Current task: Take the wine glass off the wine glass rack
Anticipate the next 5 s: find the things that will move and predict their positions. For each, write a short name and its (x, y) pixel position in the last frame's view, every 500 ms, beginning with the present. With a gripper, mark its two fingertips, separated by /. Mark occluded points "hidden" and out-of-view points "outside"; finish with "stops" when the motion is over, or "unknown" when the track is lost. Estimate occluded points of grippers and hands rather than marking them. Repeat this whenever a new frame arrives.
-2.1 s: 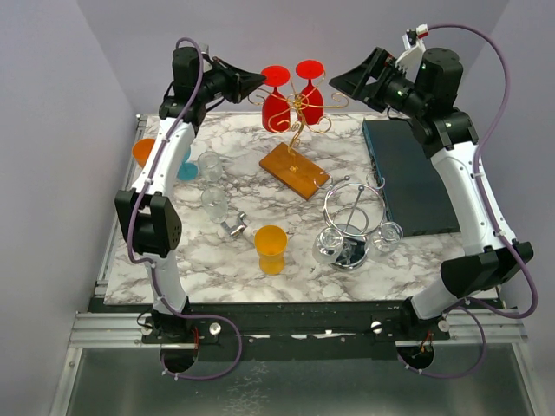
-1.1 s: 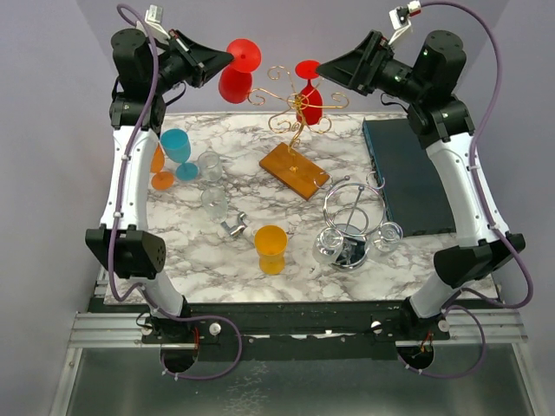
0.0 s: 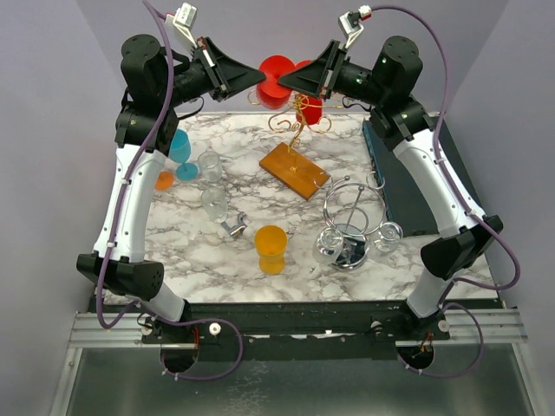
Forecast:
red wine glass: (275, 84) (289, 68) (300, 57) (300, 55) (295, 55) (285, 54) (236, 75) (165, 127) (161, 169) (164, 192) (170, 191)
robot's left gripper: (263, 73)/(263, 73) (238, 65)/(246, 55) (240, 57)/(239, 51) (265, 57)/(261, 54) (268, 58)/(262, 56) (257, 53)/(257, 53) (229, 51)/(229, 51) (165, 116)/(165, 116) (165, 175)/(165, 175) (173, 179)/(173, 179) (180, 180)/(180, 180)
robot's right gripper: (278, 81)/(278, 81) (304, 62)/(304, 62) (332, 52)/(332, 52) (333, 51)/(333, 51) (338, 53)/(338, 53) (340, 45)/(325, 53) (329, 57)/(331, 72) (333, 63)/(349, 76) (337, 62)/(357, 75) (340, 61)/(362, 73) (340, 63)/(362, 74)

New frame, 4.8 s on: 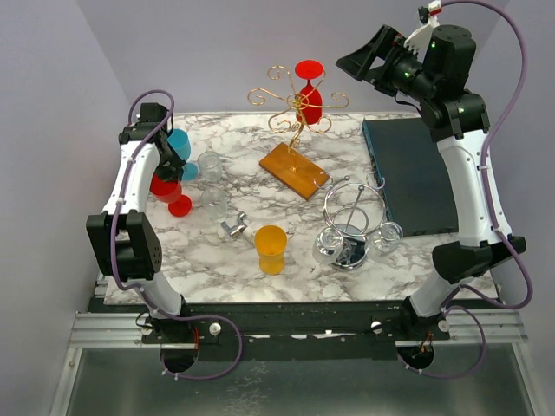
robot's left gripper: (178, 180)/(178, 180) (179, 179)/(182, 178) (175, 174)/(183, 169) (169, 166)/(180, 159) (165, 149)/(177, 141) (188, 129)/(199, 120) (241, 115)/(251, 107) (254, 107)/(260, 100) (258, 100)/(260, 97) stops
robot's right gripper: (340, 62)/(363, 73) (339, 63)/(362, 75) (337, 64)/(360, 75) (336, 57)/(358, 68) (331, 52)/(348, 63) (325, 52)/(337, 61) (324, 56)/(333, 65) (324, 65)/(334, 73) (327, 69)/(337, 78) (329, 69)/(338, 78) (328, 57)/(337, 65)

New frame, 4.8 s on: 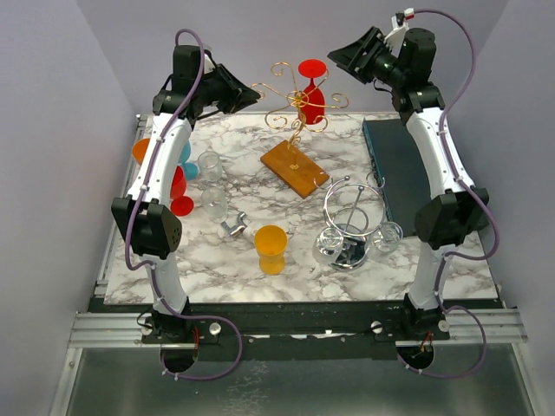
red wine glass: (312, 94) (312, 95) (314, 95) (315, 95) (317, 95) (319, 96) (322, 97) (324, 95) (325, 92) stops
robot's right gripper: (330, 55)/(339, 63) (325, 60)/(333, 68) (325, 62)/(333, 69) (329, 58)/(336, 66) (328, 65)/(334, 74) (328, 67)/(334, 75) (326, 68)/(331, 76) (327, 74)/(327, 75) (328, 72)/(328, 72) (332, 73)/(332, 73) (333, 70)/(333, 70)

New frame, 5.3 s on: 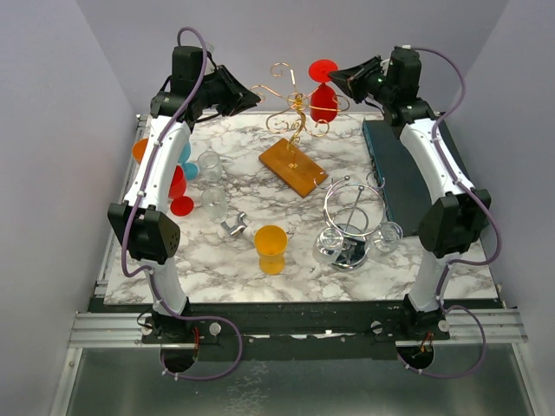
red wine glass: (323, 94) (316, 85) (306, 90) (309, 78) (322, 72) (346, 71) (356, 74) (362, 69) (351, 65) (305, 53) (276, 54)
robot's left gripper: (256, 102)/(258, 99) (256, 102)/(258, 99) (256, 102)/(258, 99) (256, 102)/(258, 100) (253, 103)/(256, 100) (253, 99)/(256, 96) (253, 97)/(258, 91) (246, 101)/(258, 84) (213, 88)/(229, 66) (226, 72)/(233, 54) (235, 70)/(234, 55)
robot's right gripper: (331, 76)/(331, 76) (323, 67)/(323, 67) (314, 72)/(314, 72) (317, 61)/(317, 61) (326, 57)/(326, 57) (353, 56)/(353, 56) (364, 59)/(364, 59) (371, 56)/(371, 56) (364, 51)/(364, 51) (333, 38)/(333, 38) (312, 38)/(312, 38)

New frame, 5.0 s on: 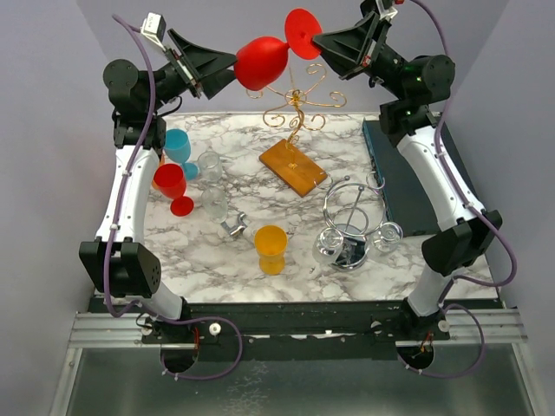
red wine glass: (273, 55) (266, 54) (260, 53) (254, 56) (229, 73) (179, 103) (126, 164) (122, 186) (134, 193) (140, 196) (141, 197)
robot's left gripper: (235, 70)/(234, 55) (236, 63)/(227, 53) (232, 61)/(224, 56) (224, 58)/(224, 58) (218, 62)/(218, 62) (181, 94)/(181, 94) (133, 151)/(133, 151) (125, 173)/(125, 173) (139, 178)/(139, 178) (146, 185)/(146, 185) (143, 187)/(148, 180)
robot's right gripper: (311, 39)/(311, 39) (303, 39)/(303, 39) (304, 32)/(304, 32) (301, 40)/(299, 43) (336, 49)/(329, 73) (351, 53)/(361, 72) (344, 64)/(360, 79) (345, 64)/(364, 76) (344, 70)/(365, 81) stops

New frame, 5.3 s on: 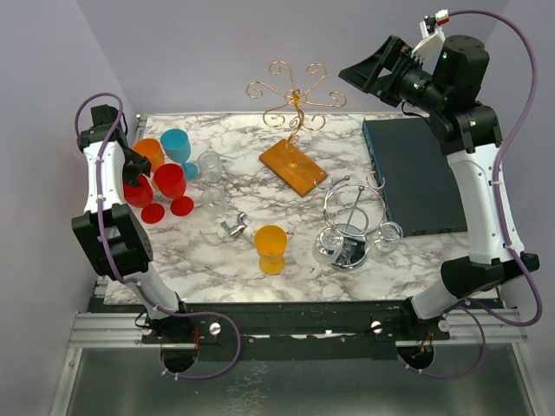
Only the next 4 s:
robot's left gripper: (141, 184)/(147, 176) (135, 176)/(143, 166) (142, 150)/(154, 137) (196, 138)/(211, 127) (235, 143)/(251, 135) (245, 139)/(262, 133) (250, 140)/(266, 135) (256, 144)/(271, 139) (261, 146)/(276, 142)
robot's right gripper: (343, 73)/(364, 83) (342, 73)/(363, 84) (342, 75)/(363, 85) (349, 89)/(372, 101) (376, 123)/(402, 139) (392, 142)/(421, 162) (422, 155)/(443, 179) (421, 173)/(441, 199) (409, 198)/(423, 219)

